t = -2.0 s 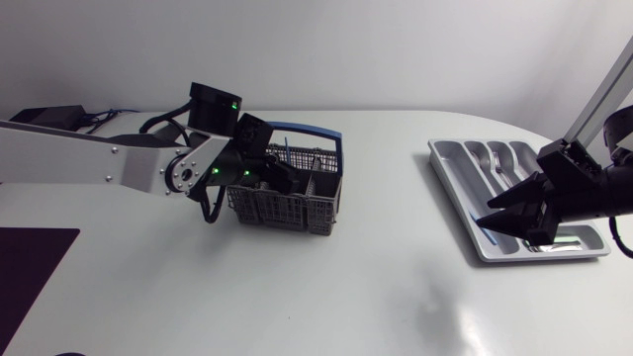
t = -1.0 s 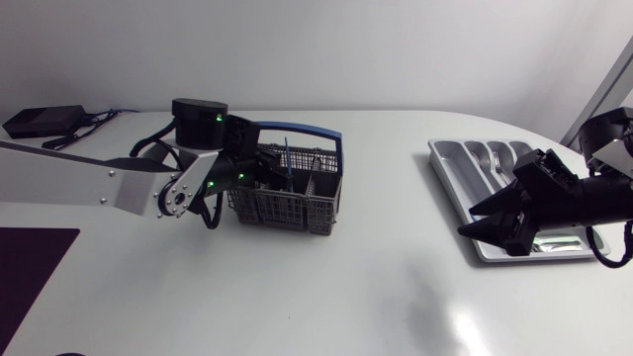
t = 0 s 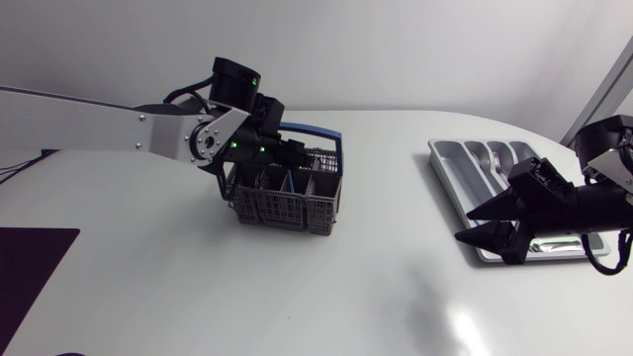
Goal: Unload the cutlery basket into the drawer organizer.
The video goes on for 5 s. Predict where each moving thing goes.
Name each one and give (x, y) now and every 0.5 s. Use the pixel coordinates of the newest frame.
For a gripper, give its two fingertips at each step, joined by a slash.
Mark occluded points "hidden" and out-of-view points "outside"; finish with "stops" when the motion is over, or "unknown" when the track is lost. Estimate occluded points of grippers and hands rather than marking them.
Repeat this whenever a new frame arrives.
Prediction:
blue straw: (290, 175) (290, 176) (290, 176) (290, 176) (290, 176) (287, 176) (281, 165) (281, 145) (313, 142) (330, 165) (334, 170)
robot's left gripper: (290, 148)/(308, 154) (287, 156)/(306, 161) (278, 148)/(297, 153) (280, 157)/(298, 162) (288, 153)/(296, 155) (293, 152)/(295, 153) (288, 150)/(289, 151) (284, 96)/(285, 96) (322, 93)/(323, 93) (338, 121)/(340, 121) (343, 122)/(344, 122)
robot's right gripper: (453, 240)/(466, 219) (451, 242)/(463, 222) (450, 246)/(462, 225) (449, 248)/(461, 228) (448, 254)/(460, 233) (447, 257)/(459, 236) (446, 259)/(458, 237) (441, 244)/(455, 219) (380, 199)/(397, 176) (335, 181)/(352, 164) (328, 182)/(334, 176)

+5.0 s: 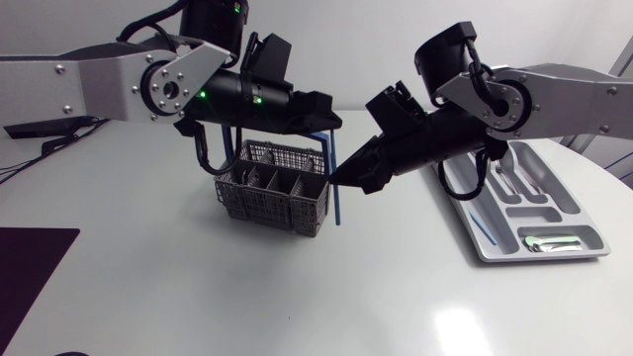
blue straw: (334, 170) (341, 175) (392, 181) (461, 187) (473, 208) (483, 225) stops
small metal spoon: (250, 185) (250, 185) (250, 185) (250, 185) (250, 185) (250, 185) (250, 185) (250, 185) (252, 173) (254, 158) (288, 154)
robot's left gripper: (343, 123)/(344, 123) (337, 117)/(349, 116) (270, 68)/(291, 65) (222, 125)/(243, 130) (222, 151)/(242, 161) (229, 160)/(250, 174) (238, 163)/(255, 176) (241, 170)/(248, 176) (249, 164)/(249, 164) (239, 111)/(239, 111) (256, 115)/(256, 115)
robot's right gripper: (327, 183)/(332, 177) (323, 193)/(324, 193) (390, 194)/(390, 194) (473, 199)/(474, 199) (485, 221)/(486, 220) (475, 222)/(503, 216) (478, 216)/(511, 208) (480, 222)/(513, 214) (485, 222)/(519, 213) (486, 222)/(519, 212) (468, 206)/(501, 187)

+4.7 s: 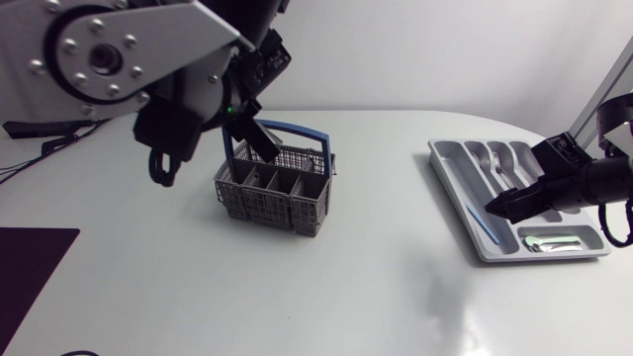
small metal spoon: (263, 130) (310, 176) (343, 210) (361, 229) (365, 235) (365, 239) (412, 246) (473, 247) (521, 238) (555, 234) (548, 243)
robot's left gripper: (236, 97)/(236, 97) (276, 129)/(276, 129) (328, 199)/(328, 199) (346, 219)/(346, 219) (345, 218)/(345, 218) (343, 211)/(347, 215) (320, 143)/(351, 156) (254, 108)/(289, 121) (217, 114)/(251, 127) (188, 122)/(223, 134) (173, 136)/(206, 147)
robot's right gripper: (482, 212)/(516, 200) (451, 209)/(481, 182) (404, 245)/(428, 206) (365, 262)/(384, 219) (368, 244)/(376, 227) (370, 239)/(370, 238) (398, 267)/(398, 266) (495, 262)/(495, 262) (553, 246)/(553, 246) (560, 243)/(561, 228) (524, 224)/(533, 190)

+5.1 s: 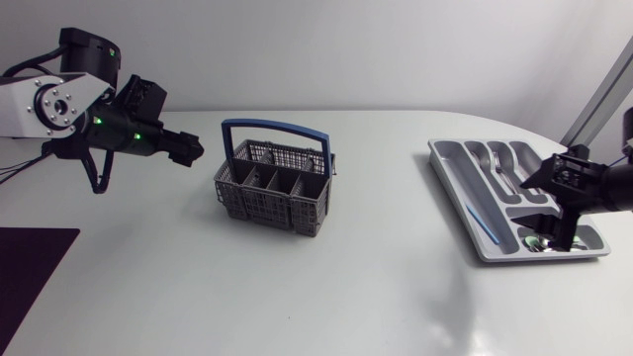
gray cutlery basket with blue handle: (274, 182) (274, 182) (291, 180) stops
robot's left gripper: (173, 141)/(205, 152) (185, 168)/(211, 180) (213, 174)/(237, 188) (225, 179)/(248, 196) (218, 174)/(241, 192) (217, 176)/(241, 194) (201, 172)/(228, 189) (153, 150)/(188, 166) (132, 138)/(176, 156) (130, 140)/(176, 158) (114, 151)/(165, 167)
robot's right gripper: (508, 225)/(517, 190) (391, 232)/(404, 198) (344, 211)/(361, 187) (353, 200)/(371, 180) (347, 202)/(365, 181) (348, 202)/(368, 180) (363, 209)/(386, 185) (428, 184)/(462, 161) (462, 175)/(505, 153) (475, 193)/(523, 173) (493, 207)/(548, 188)

